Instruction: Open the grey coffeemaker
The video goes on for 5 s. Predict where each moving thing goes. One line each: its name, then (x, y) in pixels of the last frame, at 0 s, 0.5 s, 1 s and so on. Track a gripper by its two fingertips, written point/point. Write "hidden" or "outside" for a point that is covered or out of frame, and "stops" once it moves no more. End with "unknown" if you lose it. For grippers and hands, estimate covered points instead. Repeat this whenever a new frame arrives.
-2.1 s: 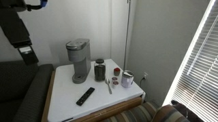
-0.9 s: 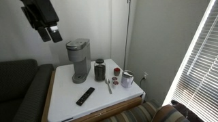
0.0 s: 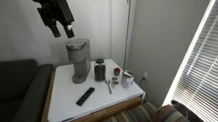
gripper: (72, 37)/(59, 37) (74, 48)/(63, 44) (75, 50)/(64, 46) (78, 57)/(70, 51) (78, 56)/(75, 53) (75, 54)/(75, 54) (76, 53)/(76, 53) (76, 52)/(76, 52) (76, 51)/(76, 51) (76, 49)/(76, 49) (76, 42)/(76, 42)

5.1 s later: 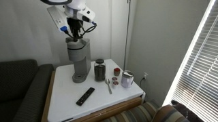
gripper: (76, 41)/(76, 41) (75, 43)/(75, 43) (74, 46)/(74, 46) (74, 45)/(74, 44) (75, 45)/(74, 45) (76, 41)/(76, 41) (76, 37)/(76, 37) (76, 31)/(76, 31) (75, 27)/(75, 27) (79, 26)/(79, 26) (81, 32)/(81, 32)

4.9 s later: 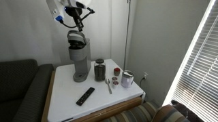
gripper: (81, 31)/(81, 30) (78, 37)/(78, 36) (74, 36)/(74, 36) (74, 35)/(74, 34) (74, 33)/(74, 33) (75, 31)/(75, 31) (77, 28)/(77, 28) (79, 27)/(78, 27) (79, 26)/(79, 26) (80, 26)/(80, 26) (78, 33)/(78, 33)

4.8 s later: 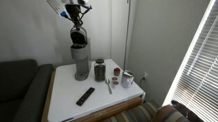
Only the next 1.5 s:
gripper: (79, 29)/(79, 29) (75, 35)/(75, 35) (71, 36)/(68, 35) (68, 29)/(60, 28)

